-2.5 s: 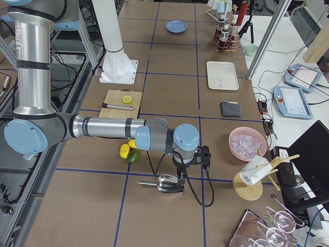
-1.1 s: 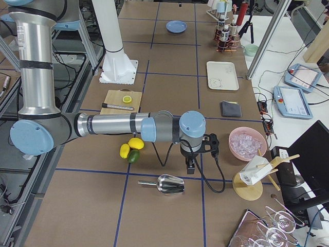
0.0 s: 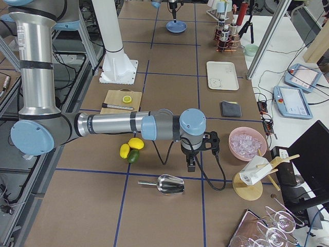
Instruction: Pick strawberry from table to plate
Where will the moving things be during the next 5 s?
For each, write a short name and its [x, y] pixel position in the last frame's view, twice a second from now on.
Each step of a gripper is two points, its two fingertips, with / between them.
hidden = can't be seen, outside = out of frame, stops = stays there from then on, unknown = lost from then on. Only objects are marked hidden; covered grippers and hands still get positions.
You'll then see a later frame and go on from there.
blue plate: [176, 27] [176, 27] [175, 27] [178, 32] [184, 40] [190, 48] [184, 56] [178, 65] [173, 71] stops
robot's left gripper: [174, 21]/[174, 24] [174, 23]/[174, 25] [174, 25]/[174, 25] [177, 21]/[177, 22] [191, 22]/[191, 22] [184, 43]/[184, 43] [175, 58]/[175, 59] [169, 63]/[169, 64] [173, 56]/[176, 58] [181, 41]/[184, 45] [184, 38]/[186, 42]
robot's right gripper: [189, 149]/[190, 168] [189, 149]/[190, 167] [189, 148]/[190, 167] [190, 144]/[191, 163] [191, 143]/[191, 161] [191, 142]/[191, 161] [191, 140]/[192, 159] [191, 139]/[192, 158] [191, 134]/[191, 152] [188, 118]/[188, 132] [182, 124]/[182, 137]

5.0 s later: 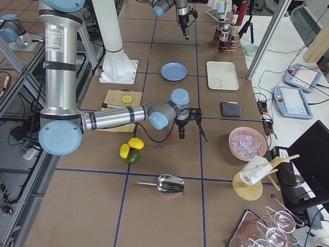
small red strawberry: [170, 136] [170, 136] [170, 136] [170, 136] [170, 136] [170, 136] [171, 131] [174, 106] [178, 80] [177, 71] [174, 71]
robot's left gripper: [184, 38]/[186, 42] [184, 37]/[186, 42] [184, 37]/[186, 41] [184, 37]/[186, 42] [184, 38]/[186, 42] [184, 38]/[186, 42] [184, 38]/[186, 42] [187, 35]/[188, 40] [192, 27]/[191, 32] [196, 19]/[195, 25] [197, 17]/[196, 23]
robot's right gripper: [182, 123]/[182, 137] [178, 127]/[178, 139] [173, 128]/[173, 141] [170, 130]/[170, 142] [170, 131]/[170, 140] [171, 131]/[171, 139] [171, 131]/[171, 135] [178, 108]/[178, 112] [180, 77]/[180, 80] [177, 69]/[177, 72] [175, 70]/[175, 73]

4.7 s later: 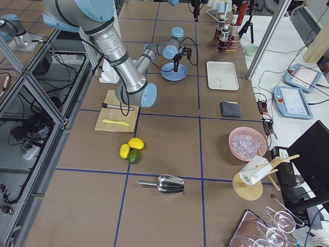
robot's left gripper: [197, 18]/[195, 23] [198, 17]/[196, 22] [198, 16]/[196, 22] [198, 16]/[197, 21] [199, 10]/[196, 15] [197, 1]/[194, 6] outside outside outside/[185, 0] stops
robot's right gripper: [176, 69]/[176, 72] [174, 71]/[174, 74] [174, 71]/[173, 75] [178, 64]/[177, 72] [189, 67]/[189, 75] [199, 87]/[202, 97] [194, 118]/[199, 132] [185, 141]/[188, 158] [186, 153]/[189, 171] [184, 159]/[186, 178] [184, 160]/[186, 179]

